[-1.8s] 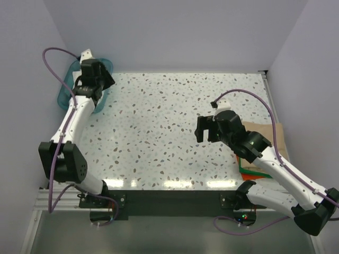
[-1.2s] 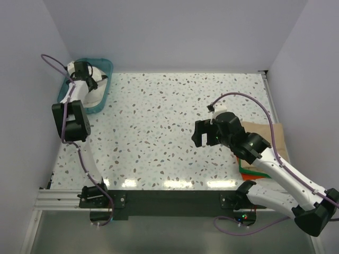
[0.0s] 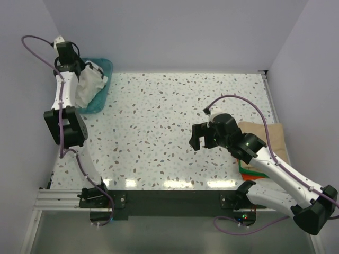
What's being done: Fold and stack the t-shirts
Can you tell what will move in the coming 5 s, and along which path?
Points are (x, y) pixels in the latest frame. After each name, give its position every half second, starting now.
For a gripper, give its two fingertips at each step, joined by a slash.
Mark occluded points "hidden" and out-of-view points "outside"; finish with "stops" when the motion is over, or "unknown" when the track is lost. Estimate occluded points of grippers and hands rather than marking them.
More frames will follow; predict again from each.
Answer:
white t-shirt with black print: (89, 84) (101, 61) (124, 78) (149, 134) (149, 134) (149, 134) (149, 134) (149, 134) (153, 128) (160, 122) (169, 119)
robot's left gripper: (81, 65)/(81, 65) (80, 11)/(80, 11) (85, 1)/(85, 1) (113, 116)/(119, 111) (112, 144)/(118, 139) (113, 153)/(119, 147) (113, 154)/(118, 148) (117, 141)/(117, 141) (107, 104)/(107, 104) (89, 84)/(89, 84) (115, 63)/(115, 63)
robot's right gripper: (190, 142)/(206, 137) (188, 140)/(205, 136) (190, 134)/(208, 131) (190, 141)/(208, 139) (194, 137)/(210, 139) (194, 135)/(207, 138) (197, 134)/(210, 137) (203, 135)/(204, 135) (215, 114)/(215, 114) (241, 94)/(241, 94) (231, 63)/(231, 63)

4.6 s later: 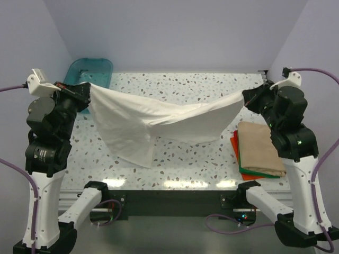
white t-shirt with black print: (160, 122) (170, 112) (171, 58) (170, 92) (169, 106) (169, 107) (168, 107) (166, 110) (164, 112) (165, 113) (165, 116)
robot's left gripper: (89, 83)/(89, 83) (116, 59)/(116, 59) (100, 17)/(100, 17) (117, 92)/(119, 89) (123, 129)/(128, 124) (117, 141)/(123, 136) (123, 133)/(123, 133) (105, 132)/(105, 132) (105, 139)/(105, 139) stops
robot's right gripper: (244, 91)/(244, 91) (228, 60)/(228, 60) (245, 33)/(245, 33) (226, 101)/(227, 102) (222, 111)/(230, 118) (222, 114)/(230, 120) (222, 114)/(230, 120) (222, 119)/(230, 124) (221, 132)/(228, 137) (223, 136)/(225, 137) (228, 131)/(228, 131)

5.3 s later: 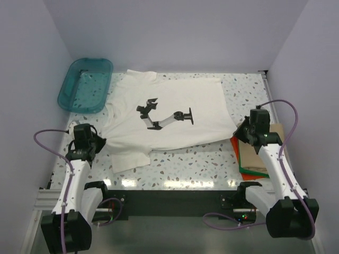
white t-shirt with black print: (166, 117) (168, 118) (169, 112) (169, 107) (169, 106) stops
robot's left gripper: (104, 141)/(104, 141) (109, 140)/(109, 140) (112, 115)/(112, 115) (113, 107)/(113, 107) (114, 109)/(114, 109) (111, 106)/(117, 100) (115, 139)/(121, 134) (116, 143)/(121, 138) (119, 139)/(120, 138) (120, 134)/(120, 134) (123, 104)/(123, 104)
robot's right gripper: (235, 133)/(235, 133) (236, 132)/(236, 132) (230, 116)/(230, 116) (230, 111)/(230, 111) (231, 112)/(231, 112) (226, 106)/(234, 113) (187, 118)/(196, 120) (159, 132)/(166, 132) (150, 135)/(156, 135) (151, 134)/(151, 134) (149, 109)/(149, 109)

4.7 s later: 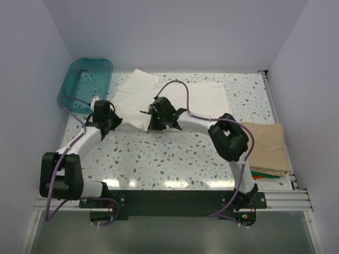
robot's left gripper: (120, 120)/(120, 120) (126, 98)/(126, 98) (130, 89)/(130, 89) (129, 87)/(129, 87) (125, 90)/(130, 85) (124, 109)/(124, 108) (118, 118)/(118, 118) (116, 123)/(116, 123) (114, 123)/(116, 121) (108, 119)/(112, 114) (113, 101)/(119, 96)
robot's right gripper: (149, 128)/(149, 128) (152, 104)/(152, 104) (152, 98)/(152, 98) (153, 96)/(153, 96) (156, 91)/(162, 93) (176, 106)/(183, 107) (182, 119)/(188, 120) (184, 112)/(190, 113) (193, 102)/(203, 104) (210, 108)/(220, 111) (222, 107)/(231, 112)

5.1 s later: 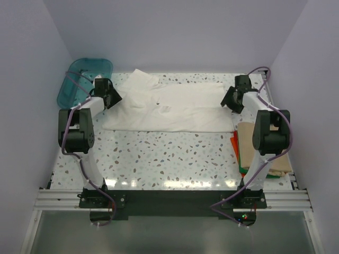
robot's left gripper: (114, 103)/(120, 99) (118, 103)/(122, 100) (120, 102)/(121, 101) (120, 102)/(120, 102) (120, 101)/(120, 101) (119, 99)/(119, 99) (115, 102)/(115, 102) (113, 103)/(113, 103) (111, 104)/(116, 100) (107, 129)/(113, 122) (105, 132)/(111, 124)
robot's right gripper: (223, 106)/(232, 111) (226, 104)/(235, 109) (225, 107)/(233, 112) (227, 108)/(229, 109) (228, 109)/(228, 109) (229, 106)/(229, 106) (231, 105)/(231, 105) (231, 106)/(232, 107) (226, 108)/(234, 113) (216, 127)/(224, 132) (220, 128)/(228, 133)

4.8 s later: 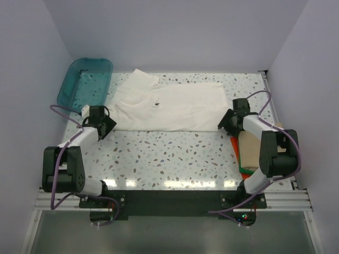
white t-shirt with black print: (169, 104) (169, 104) (166, 105) (163, 117) (160, 132) stops
robot's left gripper: (106, 132)/(113, 124) (105, 132)/(111, 125) (106, 126)/(106, 126) (92, 134)/(92, 134) (83, 153)/(88, 142) (93, 120)/(102, 111) (119, 95)/(129, 92) (123, 91)/(133, 90) (123, 94)/(130, 93) (129, 92)/(129, 92) (127, 91)/(127, 91)
robot's right gripper: (219, 128)/(227, 134) (221, 126)/(229, 132) (225, 124)/(225, 124) (227, 131)/(227, 131) (224, 148)/(229, 152) (219, 127)/(231, 133) (212, 104)/(223, 108) (211, 103)/(222, 107) (213, 103)/(223, 107) (214, 101)/(224, 105) (214, 106)/(223, 109)

